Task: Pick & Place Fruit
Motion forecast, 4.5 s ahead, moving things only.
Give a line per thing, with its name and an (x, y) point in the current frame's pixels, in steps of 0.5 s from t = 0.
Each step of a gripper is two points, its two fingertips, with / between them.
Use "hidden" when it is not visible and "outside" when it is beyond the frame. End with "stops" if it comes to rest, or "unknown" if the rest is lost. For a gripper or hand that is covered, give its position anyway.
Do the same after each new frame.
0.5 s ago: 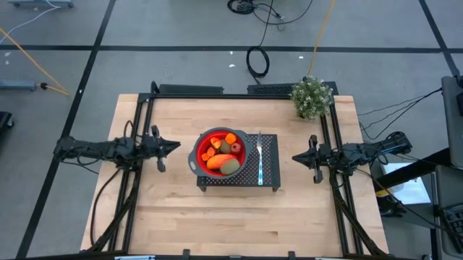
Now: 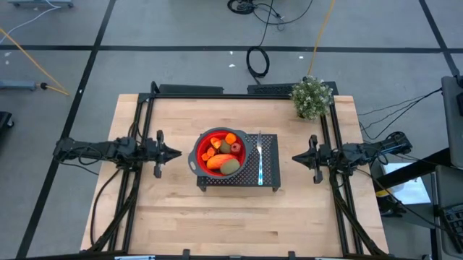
robot's right gripper: (293, 158)/(293, 158) (293, 157)/(293, 157) (293, 157)/(293, 157) (293, 156)/(293, 156) (293, 146)/(293, 146) (293, 142)/(293, 142) stops

